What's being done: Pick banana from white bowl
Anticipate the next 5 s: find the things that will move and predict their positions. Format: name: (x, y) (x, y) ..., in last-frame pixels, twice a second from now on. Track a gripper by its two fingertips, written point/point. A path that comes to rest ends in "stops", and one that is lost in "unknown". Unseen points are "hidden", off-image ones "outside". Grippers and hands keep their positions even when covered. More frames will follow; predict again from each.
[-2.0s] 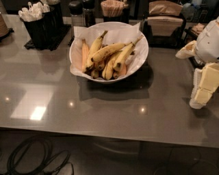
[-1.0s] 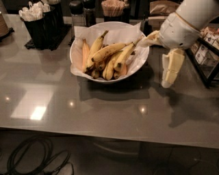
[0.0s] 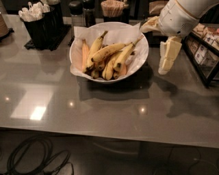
robot gripper: (141, 31)/(162, 73) (142, 19)/(161, 63) (138, 21)/(154, 64) (134, 25)/(147, 63) (133, 31)/(143, 62) (132, 32)/(142, 64) (131, 29)/(143, 68) (131, 31)/(143, 67) (130, 28)/(143, 61) (130, 25)/(142, 55) (130, 24)/(141, 53)

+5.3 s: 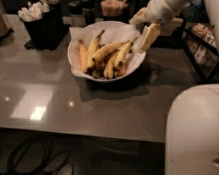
robot gripper: (130, 23)/(141, 52) (128, 24)/(138, 52) (127, 27)/(135, 56) (126, 32)/(132, 60) (125, 37)/(130, 61) (124, 41)/(127, 59) (123, 44)/(125, 53) (123, 48)/(126, 54) stops

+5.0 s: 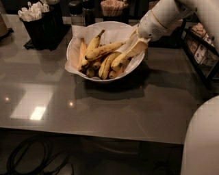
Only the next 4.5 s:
yellow banana: (123, 57) (124, 57) (124, 57) (123, 56) (123, 56) (122, 56) (125, 55) (129, 54) (135, 52) (139, 51)
robot gripper: (123, 49)/(126, 55) (122, 47)/(126, 64) (121, 45)/(128, 68) (121, 47)/(125, 63) (122, 48)/(125, 61) (123, 47)/(126, 59) (127, 46)/(129, 58) (132, 46)/(134, 56) (139, 45)/(141, 55) (144, 44)/(145, 55)

